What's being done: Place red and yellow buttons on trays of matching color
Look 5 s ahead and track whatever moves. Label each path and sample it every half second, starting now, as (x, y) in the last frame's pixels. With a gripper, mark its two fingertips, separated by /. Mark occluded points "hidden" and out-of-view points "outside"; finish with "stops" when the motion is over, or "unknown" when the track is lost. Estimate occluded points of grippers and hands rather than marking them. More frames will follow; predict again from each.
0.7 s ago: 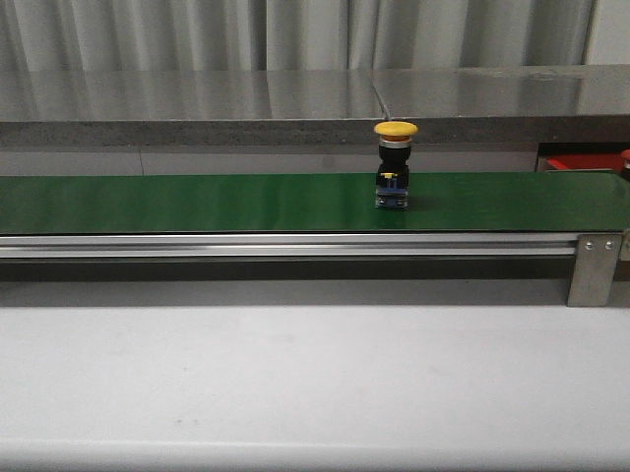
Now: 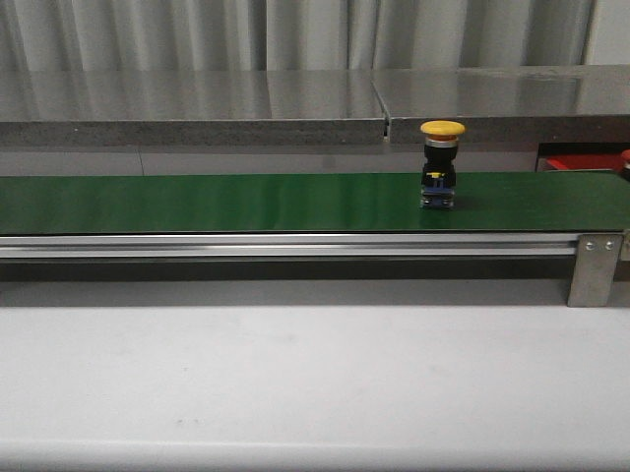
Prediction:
yellow push button: (440, 164) (476, 164) (506, 163) (524, 163) hidden hidden hidden hidden hidden hidden hidden
robot's right gripper: outside (620, 71)/outside (515, 143)/(573, 149) (491, 138)/(529, 140) (513, 123)/(546, 125) outside outside outside outside outside outside

